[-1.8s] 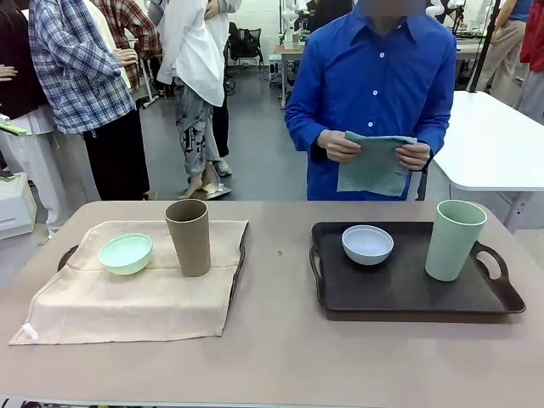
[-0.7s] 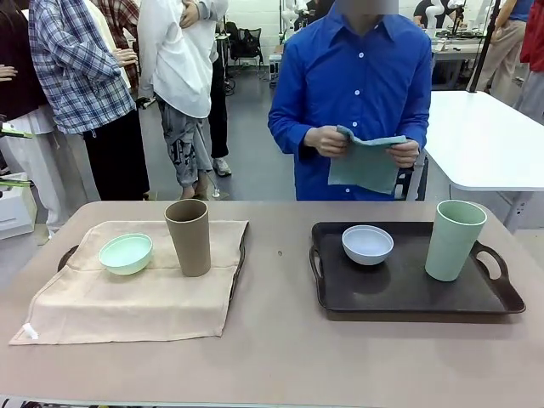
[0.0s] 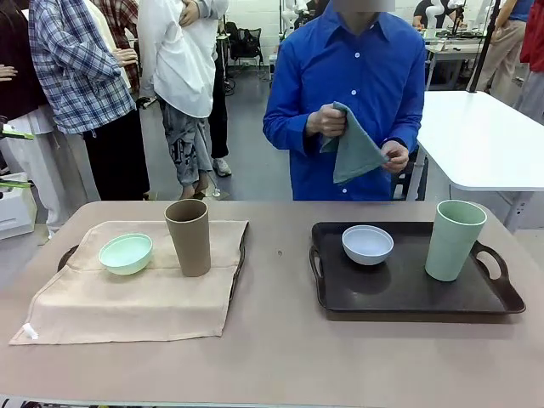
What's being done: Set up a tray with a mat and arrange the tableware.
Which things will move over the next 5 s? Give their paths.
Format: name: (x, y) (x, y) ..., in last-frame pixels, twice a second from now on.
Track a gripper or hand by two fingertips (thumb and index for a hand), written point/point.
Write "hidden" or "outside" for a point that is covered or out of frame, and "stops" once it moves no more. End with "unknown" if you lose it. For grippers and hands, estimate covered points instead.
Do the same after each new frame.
teal cloth mat: (354, 145) (352, 151) (351, 151) (356, 152) (364, 157) (366, 160) (368, 162) (364, 162) (362, 160) (357, 157) (355, 152)
hand on the left: (339, 107)/(346, 115) (343, 113)/(341, 122) (350, 106)/(343, 115) (352, 113)/(348, 122) (359, 122)/(359, 132) (361, 132)/(359, 139) (360, 133)/(359, 140) (355, 128)/(354, 136) (345, 128)/(346, 139) (310, 129)/(314, 137) (297, 116)/(303, 124)
hand on the right: (384, 150)/(382, 161) (367, 116)/(366, 128) (371, 118)/(363, 126) (373, 121)/(367, 129) (375, 124)/(371, 132) (375, 126)/(372, 134) (375, 126)/(373, 134) (375, 126)/(373, 134) (382, 127)/(380, 137) (402, 125)/(399, 133) (405, 131)/(399, 140)
robot's left gripper: (30, 140)/(27, 185) (32, 137)/(30, 182) (82, 113)/(69, 156) (173, 133)/(144, 164) (215, 161)/(182, 188) (206, 155)/(173, 182) (276, 150)/(238, 165) (309, 172)/(271, 174) (327, 179)/(289, 177) (328, 180)/(291, 178) (343, 189)/(308, 186)
robot's right gripper: outside outside outside outside outside outside outside outside outside outside (535, 232)/outside

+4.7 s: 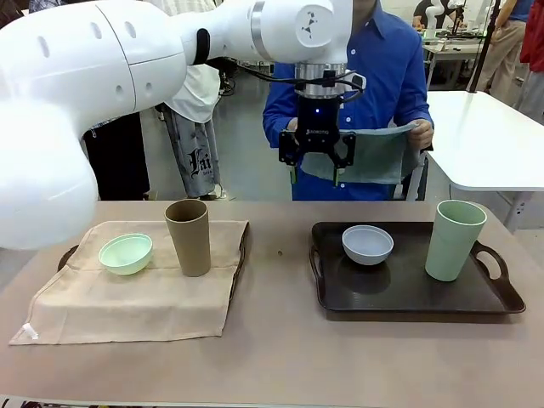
tall green cup: (454, 240) (454, 240) (454, 240) (454, 240) (454, 240) (454, 240) (452, 239) (451, 238) (448, 236) (445, 235) (443, 233)
teal cloth mat: (357, 154) (354, 151) (351, 148) (354, 157) (361, 160) (370, 156) (372, 158) (365, 167) (360, 166) (355, 165) (352, 166)
hand on the left: (300, 124)/(304, 132) (295, 111)/(302, 118) (340, 92)/(344, 95) (355, 99)/(358, 102) (355, 115)/(358, 119) (350, 133)/(353, 138) (342, 139)/(342, 146) (339, 112)/(337, 119) (345, 115)/(346, 122) (351, 118)/(354, 125) (352, 119)/(356, 127)
hand on the right: (411, 123)/(407, 131) (401, 136)/(394, 145) (375, 147)/(366, 158) (365, 125)/(358, 132) (372, 110)/(366, 115) (388, 105)/(382, 112) (400, 113)/(394, 121) (387, 133)/(387, 143) (376, 125)/(374, 133) (366, 117)/(360, 123) (364, 117)/(358, 123)
robot's left gripper: (335, 186)/(298, 183) (336, 195)/(303, 191) (329, 201)/(297, 196) (329, 207)/(298, 201) (326, 211)/(296, 204) (321, 212)/(291, 205) (321, 216)/(292, 209) (321, 219)/(291, 211) (347, 238)/(318, 230) (359, 238)/(329, 230) (355, 244)/(326, 237)
robot's right gripper: outside (520, 236)/outside (516, 236)/(541, 261) (499, 236)/(524, 261) (485, 233)/(509, 257) (471, 230)/(493, 255) (455, 227)/(473, 249) (453, 229)/(471, 250) (443, 233)/(461, 253) (439, 237)/(457, 256) (429, 241)/(443, 256)

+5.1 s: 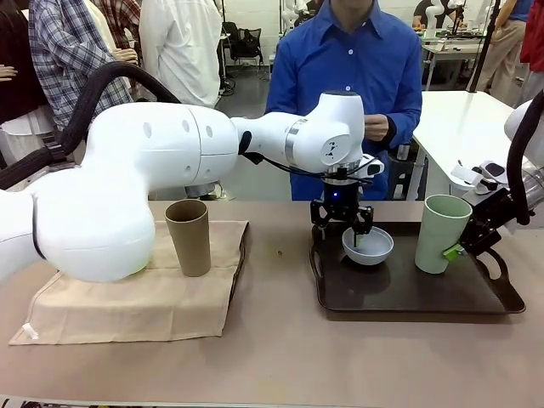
pale blue bowl: (367, 245) (367, 245) (373, 235) (389, 204) (402, 173) (389, 168) (377, 172) stops
tall green cup: (442, 233) (440, 232) (445, 226) (459, 197) (475, 174) (492, 163) (498, 159) stops
teal cloth mat: (351, 166) (350, 167) (351, 170) (352, 176) (356, 156) (370, 184) (391, 219) (408, 246) (413, 268) (416, 283) (416, 285)
hand on the left: (352, 119)/(356, 127) (352, 121)/(356, 129) (339, 123)/(344, 133) (302, 124)/(306, 137) (287, 92)/(298, 108) (303, 152)/(315, 167) (321, 214)/(331, 231) (335, 259)/(343, 278) (330, 272)/(331, 291) (314, 261)/(309, 284) (322, 227)/(309, 238)
hand on the right: (364, 117)/(358, 123) (366, 119)/(360, 124) (376, 121)/(371, 127) (406, 120)/(401, 129) (441, 87)/(430, 100) (462, 148)/(454, 160) (495, 214)/(491, 228) (536, 266)/(535, 282) (535, 274)/(539, 291) (522, 265)/(533, 285) (472, 232)/(482, 238)
robot's left gripper: (352, 245)/(331, 240) (352, 245)/(337, 241) (349, 238)/(347, 238) (362, 209)/(361, 209) (378, 170)/(376, 170) (365, 161)/(363, 161) (342, 171)/(340, 171) stops
robot's right gripper: (428, 246)/(436, 255) (428, 245)/(437, 254) (429, 237)/(445, 254) (442, 207)/(459, 225) (454, 185)/(473, 208) (474, 171)/(494, 196) stops

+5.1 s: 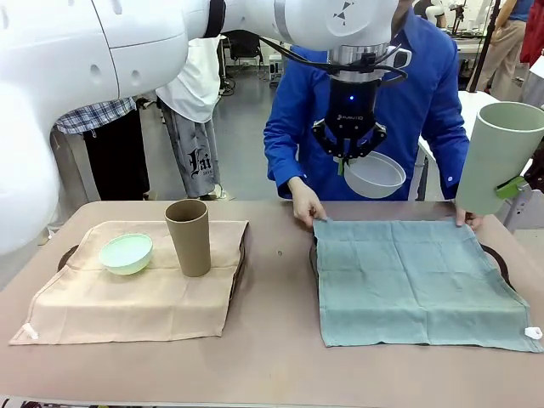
pale blue bowl: (375, 175) (375, 175) (375, 181) (375, 191) (374, 203) (371, 219) (371, 233) (367, 242) (364, 250) (362, 253) (360, 254)
tall green cup: (499, 156) (499, 156) (498, 161) (498, 169) (491, 181) (478, 200) (468, 212) (453, 228) (445, 239) stops
hand on the left: (325, 218)/(310, 227) (316, 212)/(307, 215) (310, 209)/(302, 213) (302, 205)/(295, 212) (298, 203)/(292, 211) (300, 202)/(295, 211) (297, 202)/(292, 211) (282, 201)/(277, 210) stops
hand on the right: (460, 224)/(469, 227) (459, 220)/(468, 222) (442, 212)/(450, 216) (420, 204)/(425, 211) (407, 200)/(410, 208) (405, 201)/(409, 210) (402, 201)/(406, 210) (384, 199)/(388, 208) (377, 198)/(381, 206) stops
robot's left gripper: (345, 173)/(343, 173) (345, 173)/(343, 173) (345, 173)/(343, 173) (346, 179)/(344, 179) (345, 205)/(343, 205) (346, 220)/(344, 220) (346, 234)/(344, 234) (343, 242)/(341, 242) (341, 249)/(339, 249) (356, 252)/(325, 249) (355, 251)/(325, 249)
robot's right gripper: (477, 170)/(496, 193) (477, 170)/(496, 193) (477, 175)/(497, 198) (478, 179)/(498, 202) (469, 192)/(488, 216) (458, 209)/(475, 230) (450, 224)/(468, 241) (436, 238)/(453, 255) (429, 247)/(446, 267) (432, 244)/(451, 268) (459, 236)/(473, 262)

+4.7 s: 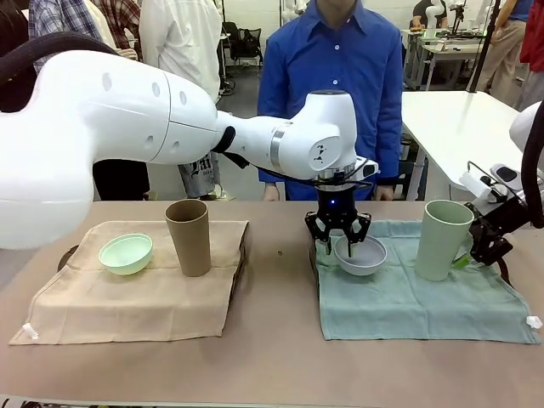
robot's left gripper: (358, 252)/(323, 249) (357, 243)/(320, 241) (343, 212)/(303, 208) (326, 185)/(283, 176) (309, 148)/(262, 138) (310, 158)/(265, 148) (311, 157)/(265, 147) (310, 158)/(265, 148) (266, 159)/(220, 155) (196, 167)/(149, 174) (136, 130)/(96, 160)
robot's right gripper: (439, 241)/(456, 266) (476, 234)/(485, 258) (521, 203)/(507, 220) outside/(516, 189) outside/(510, 154) outside/(512, 166) outside/(512, 165) outside/(512, 165) outside/(520, 174) outside outside

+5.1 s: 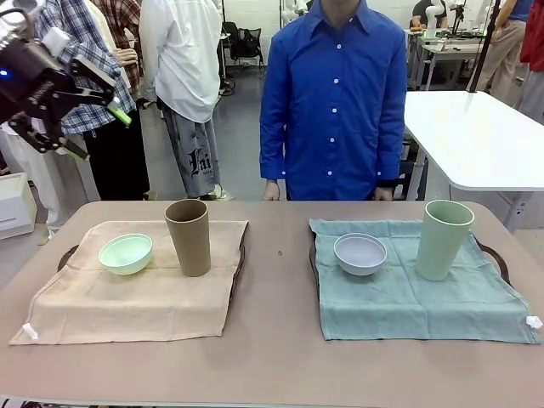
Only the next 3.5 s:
hand on the left: (279, 200)/(274, 209) (279, 201)/(274, 210) (275, 201)/(269, 211) (270, 202)/(265, 212) (265, 203)/(260, 212) (265, 204)/(260, 213) (274, 204)/(269, 213) (291, 204)/(286, 213)
hand on the right: (376, 197)/(379, 206) (376, 198)/(379, 207) (371, 198)/(375, 207) (367, 198)/(371, 207) (362, 198)/(365, 207) (364, 197)/(367, 206) (373, 200)/(377, 208) outside
robot's left gripper: (124, 127)/(86, 159) (127, 129)/(88, 161) (70, 114)/(47, 163) (26, 142)/(9, 194) outside (4, 116)/(10, 169) (8, 116)/(14, 167) (9, 117)/(14, 168)

